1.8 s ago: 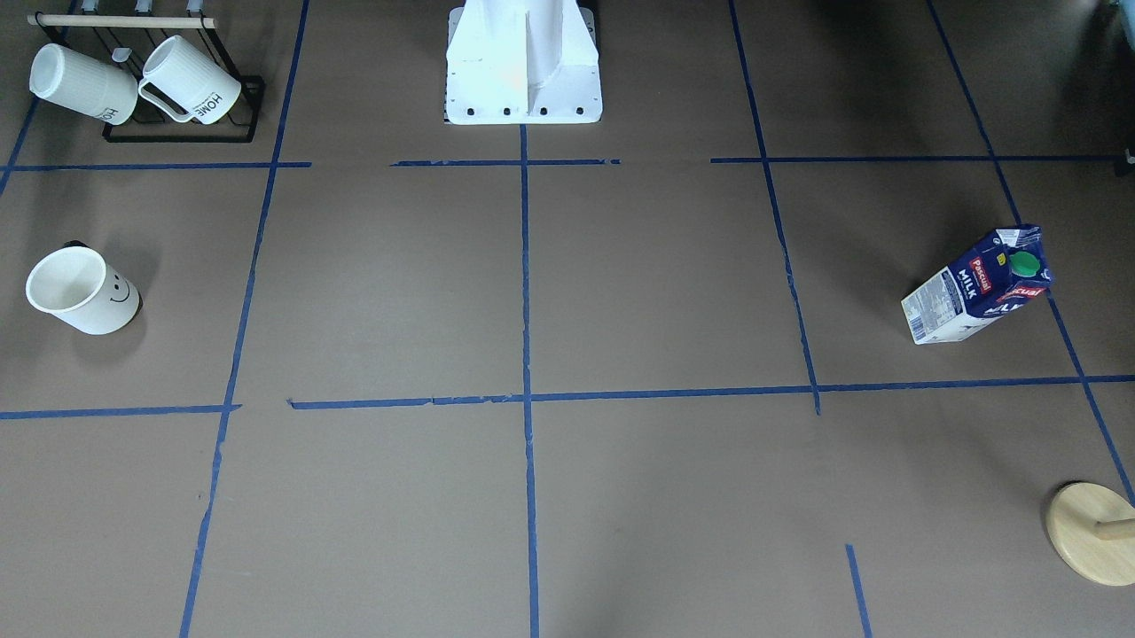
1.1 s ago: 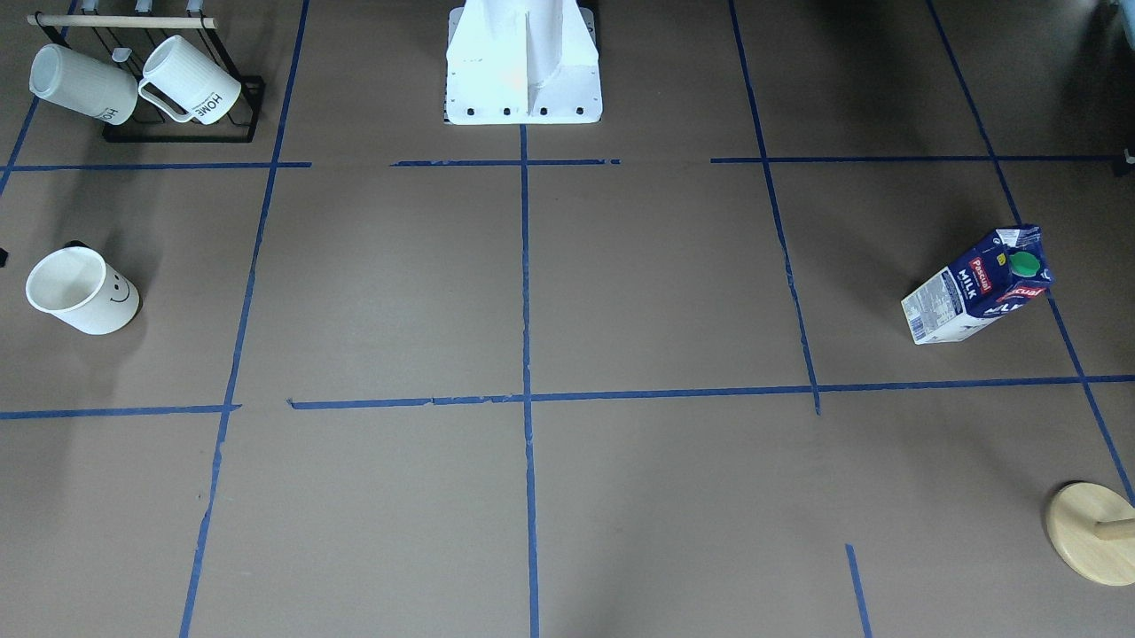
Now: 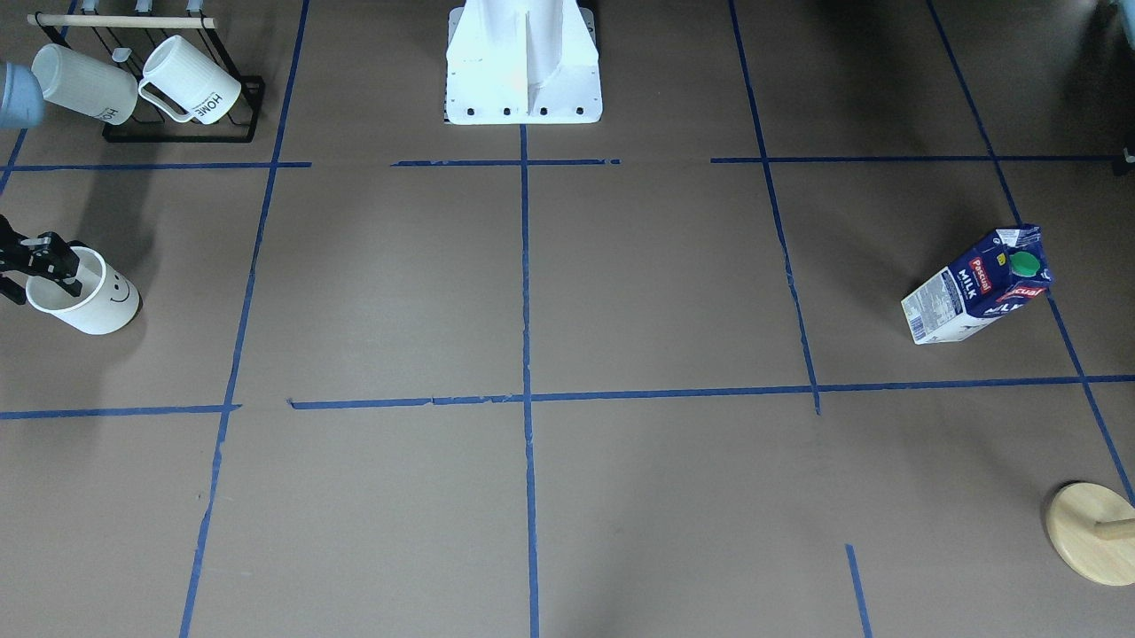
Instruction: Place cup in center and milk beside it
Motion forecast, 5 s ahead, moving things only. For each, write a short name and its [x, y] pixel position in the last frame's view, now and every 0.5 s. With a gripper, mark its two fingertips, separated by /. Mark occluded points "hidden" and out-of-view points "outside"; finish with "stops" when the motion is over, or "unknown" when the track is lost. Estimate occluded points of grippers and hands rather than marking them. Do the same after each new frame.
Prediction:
white cup with black handle: [83, 291] [106, 295] [182, 306] [381, 333] [467, 342] [479, 340] [492, 338] stops
robot's left gripper: outside/[1115, 171] outside/[1115, 171] outside/[1115, 171] outside/[1115, 171] outside/[1114, 171] outside/[1114, 171] outside/[1114, 170] outside/[1118, 174] outside/[1125, 193] outside/[1129, 206] outside/[1130, 210]
robot's right gripper: [80, 290]/[24, 299] [75, 300]/[69, 301] [160, 322]/[156, 322] [370, 346]/[367, 346] [460, 336]/[456, 336] [474, 334]/[469, 333] [485, 339]/[440, 331] [350, 313]/[268, 308] [93, 286]/outside outside outside

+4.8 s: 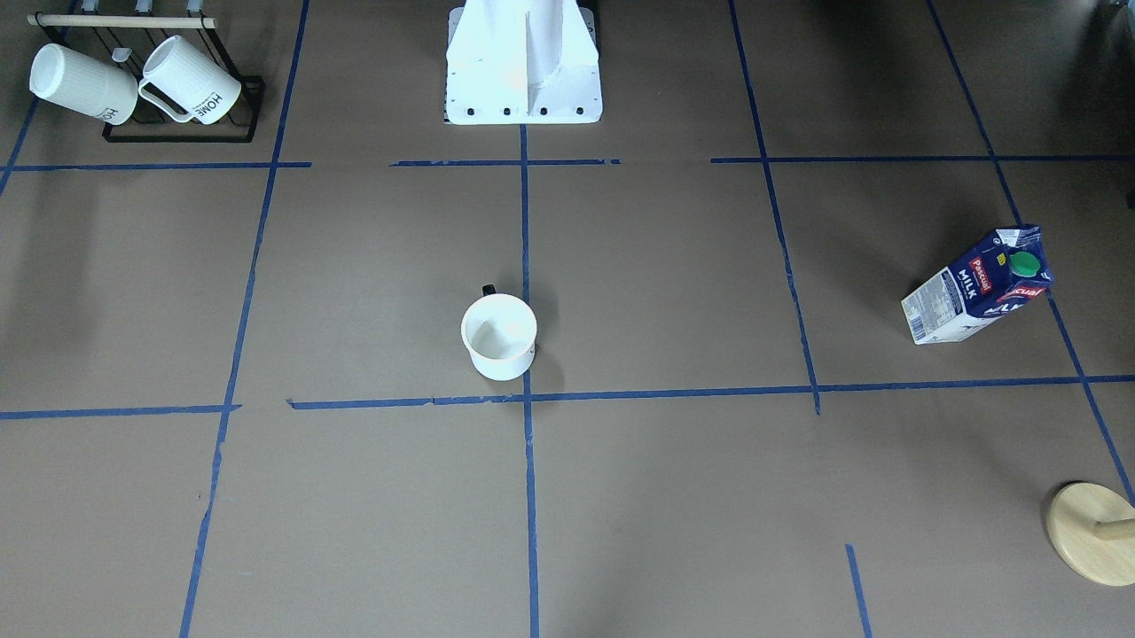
blue and white milk carton: [977, 285] [977, 285] [977, 285] [977, 285] [977, 285] [972, 288] [947, 302] [823, 305] [669, 305] [588, 306] [575, 309]
robot's left gripper: outside/[1129, 207] outside/[1123, 221] [1101, 236]/[1031, 230] [1046, 249]/[978, 245] [1030, 257]/[963, 254] [1016, 272]/[957, 269] [982, 287]/[949, 284] [878, 287]/[843, 286] [671, 278]/[638, 280] [592, 294]/[559, 296] [588, 299]/[553, 301]

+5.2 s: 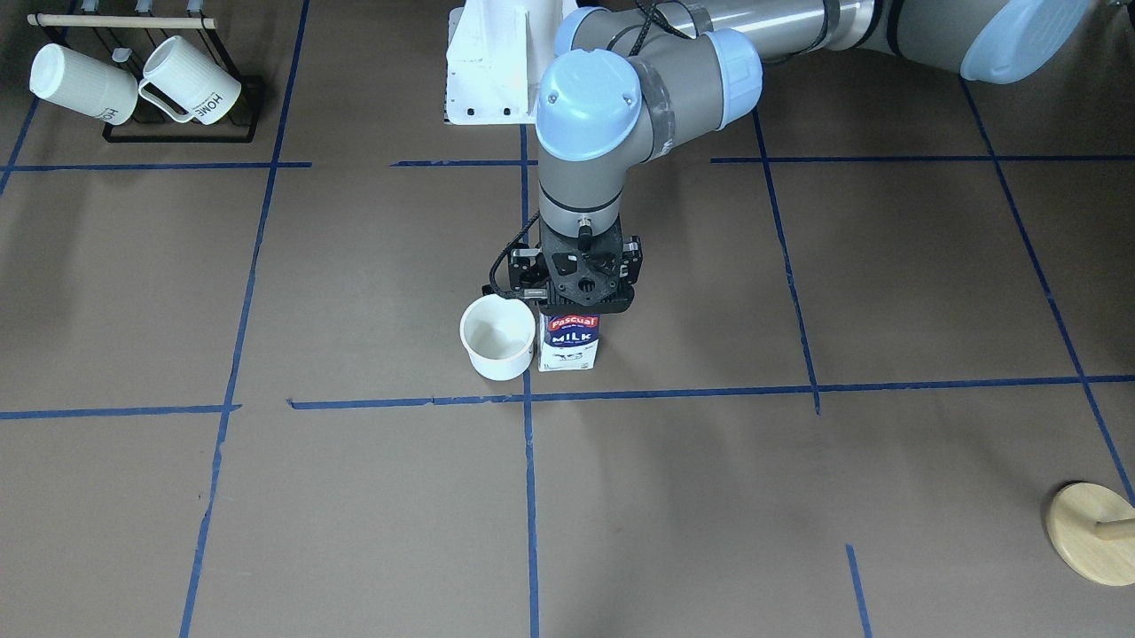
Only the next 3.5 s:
robot's left gripper: [601, 296]/[539, 298] [645, 267]/[567, 262] [880, 265]/[793, 245] [1095, 271]/[1016, 250] outside/[1110, 207] outside/[1123, 190] stops

